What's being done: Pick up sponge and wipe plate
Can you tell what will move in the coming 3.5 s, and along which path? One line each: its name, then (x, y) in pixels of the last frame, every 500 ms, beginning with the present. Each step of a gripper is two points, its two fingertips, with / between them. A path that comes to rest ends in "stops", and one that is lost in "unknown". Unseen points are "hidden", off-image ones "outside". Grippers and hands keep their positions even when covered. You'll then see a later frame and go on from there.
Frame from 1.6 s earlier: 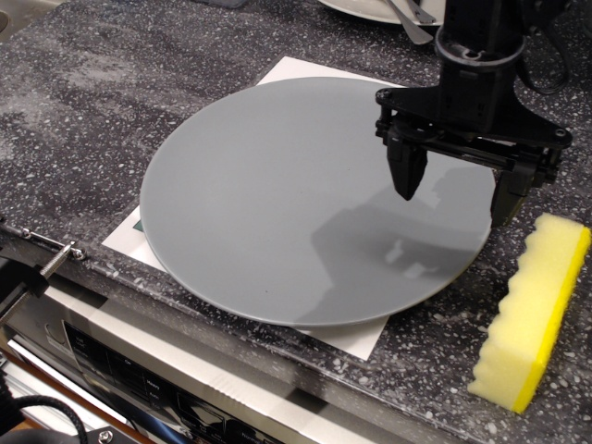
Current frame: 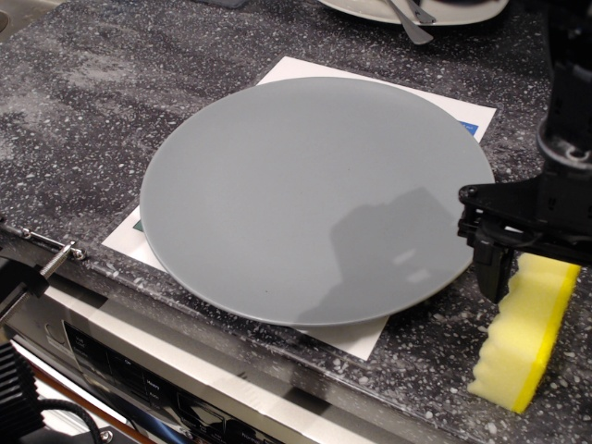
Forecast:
yellow sponge: (531, 313) (534, 315) (520, 295) (480, 243) (440, 191) (393, 187) (353, 174) (274, 141)
black robot gripper: (494, 302)/(588, 331) (505, 307)/(580, 329) (500, 287)/(557, 303) (469, 228)/(514, 243) (439, 170)/(471, 182) (386, 174)/(415, 185) (342, 163)/(370, 172) (263, 129)/(289, 139)

